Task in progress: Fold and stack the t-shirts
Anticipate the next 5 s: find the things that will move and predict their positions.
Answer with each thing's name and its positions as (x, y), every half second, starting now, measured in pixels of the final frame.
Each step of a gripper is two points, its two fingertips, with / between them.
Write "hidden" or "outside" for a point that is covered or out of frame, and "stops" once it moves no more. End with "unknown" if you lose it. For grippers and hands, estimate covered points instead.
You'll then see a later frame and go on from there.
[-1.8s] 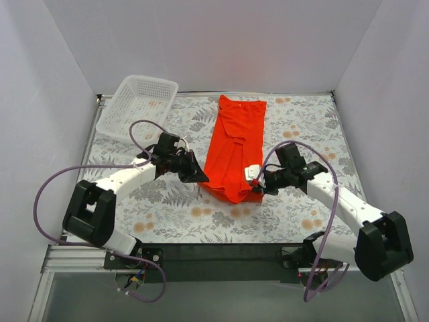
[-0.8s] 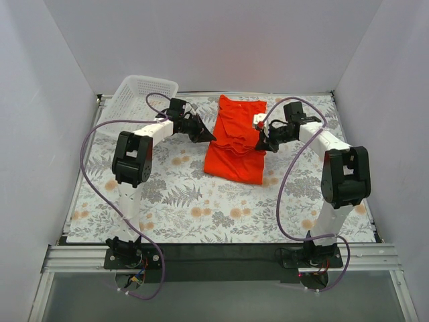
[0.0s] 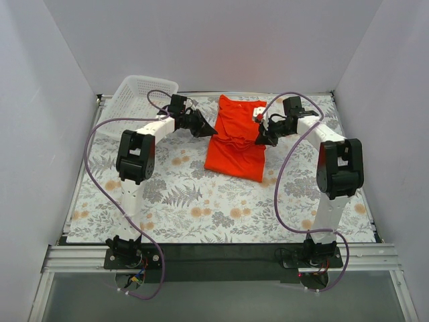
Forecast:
red t-shirt: (237, 140) (237, 138) (237, 138) (237, 138) (238, 138) (236, 146) (234, 156) (231, 166) stops
robot's left gripper: (216, 134)/(218, 133) (213, 137)/(221, 125) (199, 127)/(211, 121) (200, 170)/(216, 168) (206, 167)/(213, 165) (209, 184)/(212, 184) (201, 186)/(214, 184) (208, 183)/(215, 183) (216, 184)/(223, 186) (214, 164)/(224, 164) (201, 156)/(213, 165)
robot's right gripper: (255, 143)/(255, 142) (256, 143)/(261, 133) (252, 148)/(256, 141) (253, 183)/(255, 169) (255, 179)/(257, 170) (261, 188)/(261, 186) (255, 189)/(254, 182) (233, 184)/(233, 183) (234, 161)/(235, 160) (247, 174)/(248, 169) (263, 216)/(258, 199)

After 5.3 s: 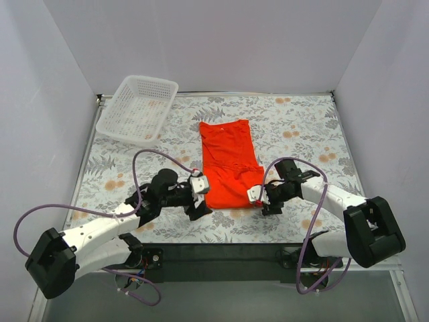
red t-shirt: (231, 166) (231, 166) (229, 166) (227, 166) (229, 155) (226, 146) (220, 139) (215, 136) (212, 136) (210, 137) (212, 142)
robot's left gripper: (207, 192)/(213, 211) (209, 200)/(213, 217) (213, 200)/(214, 208) (215, 203)/(216, 206) (207, 154)/(208, 157) (202, 133)/(204, 134) (197, 132)/(199, 133) (186, 130)/(189, 131) (184, 135)/(186, 136) stops
robot's right gripper: (262, 213)/(258, 199) (260, 208)/(258, 199) (261, 205)/(260, 201) (258, 194)/(258, 193) (245, 142)/(245, 141) (238, 124)/(238, 123) (231, 117)/(231, 116) (212, 119)/(213, 118) (220, 120)/(232, 111) (229, 133)/(241, 130) (233, 141)/(234, 141)

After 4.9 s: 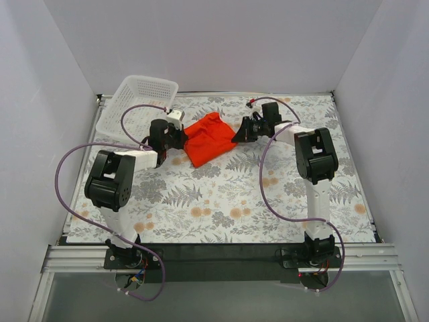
red t-shirt: (209, 140) (227, 156) (230, 162) (230, 162) (230, 162) (230, 162) (230, 161) stops
robot's left gripper: (186, 136)/(188, 137) (195, 152)/(197, 153) (201, 153)/(202, 153) (186, 145)/(199, 146) (203, 164)/(214, 166) (217, 176)/(226, 176) (219, 182)/(228, 182) (219, 182)/(228, 182) (220, 181)/(229, 182) (213, 140)/(224, 138) (215, 152)/(224, 148)
robot's right gripper: (232, 140)/(234, 141) (255, 158)/(256, 158) (261, 166)/(268, 161) (255, 148)/(261, 140) (232, 132)/(238, 128) (233, 135)/(237, 132) (234, 139)/(235, 138) (236, 131)/(237, 131) (236, 129)/(244, 126) (248, 143)/(250, 141) (242, 170)/(242, 169)

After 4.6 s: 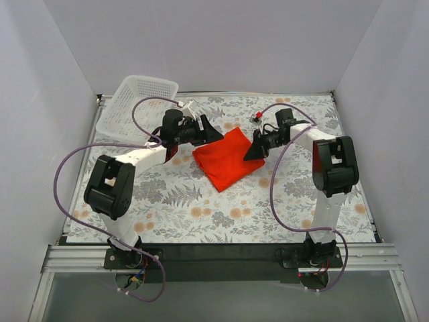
red t-shirt: (228, 158) (228, 158) (228, 158) (229, 158) (229, 158) (235, 156) (267, 144) (301, 131) stops
robot's left gripper: (214, 140)/(224, 137) (211, 152)/(220, 148) (201, 153)/(209, 149) (177, 122)/(193, 127) (163, 159)/(181, 165) stops
robot's right gripper: (243, 159)/(244, 158) (243, 172)/(244, 171) (245, 171)/(246, 171) (252, 150)/(261, 140) (245, 150)/(255, 143) (248, 151)/(249, 151) (287, 138)/(287, 138) (311, 127)/(329, 120) (296, 109)/(303, 105) (271, 113)/(273, 112) (271, 114)/(273, 114)

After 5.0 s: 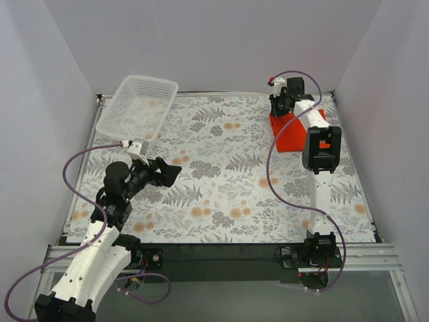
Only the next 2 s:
robot's left gripper: (163, 162)/(181, 167) (161, 161)/(181, 166) (155, 165)/(177, 164) (152, 169)/(174, 167) (150, 169)/(173, 168)
robot's right gripper: (271, 115)/(272, 114) (267, 114)/(281, 103) (318, 159)/(346, 157) (330, 162)/(361, 164) (329, 163)/(358, 167)

